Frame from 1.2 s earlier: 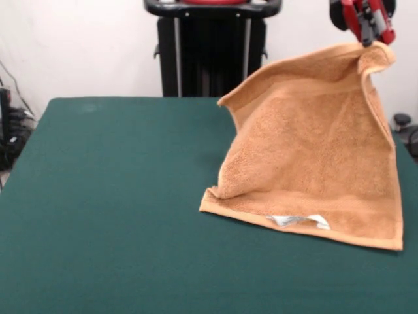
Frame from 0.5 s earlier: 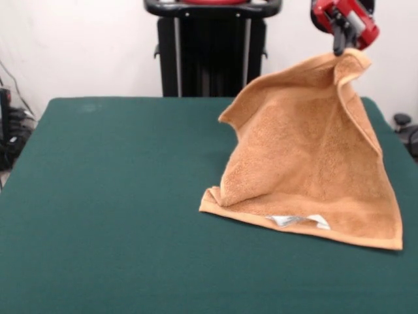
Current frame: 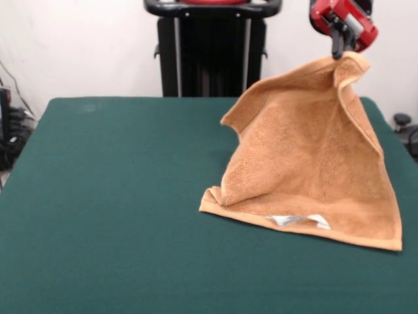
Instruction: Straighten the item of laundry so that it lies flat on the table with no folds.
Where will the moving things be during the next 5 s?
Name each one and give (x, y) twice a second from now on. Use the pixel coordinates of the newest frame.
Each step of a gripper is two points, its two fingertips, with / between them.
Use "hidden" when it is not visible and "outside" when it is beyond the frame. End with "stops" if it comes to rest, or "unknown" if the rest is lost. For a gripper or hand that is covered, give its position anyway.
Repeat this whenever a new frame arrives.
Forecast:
orange towel: (310, 153) (312, 157) (315, 160) (315, 161) (315, 162) (313, 161) (311, 160) (311, 159) (313, 155) stops
robot gripper: (336, 58)/(343, 54) (346, 65)/(352, 61) (354, 72)/(358, 68) (357, 75)/(360, 71) (355, 79)/(359, 75) (351, 82)/(354, 78) (348, 84)/(351, 80) (353, 84)/(356, 80) (359, 85)/(362, 81) (359, 88)/(362, 84) (361, 90)/(363, 86)

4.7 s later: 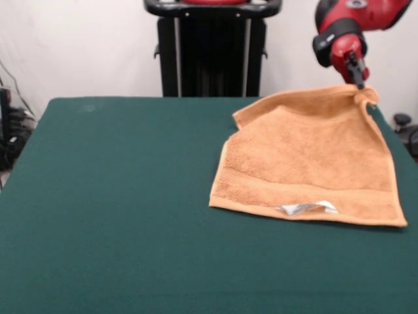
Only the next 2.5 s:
robot gripper: (361, 88)/(363, 84) (361, 90)/(363, 86) (362, 92)/(364, 88) (366, 91)/(368, 87) stops

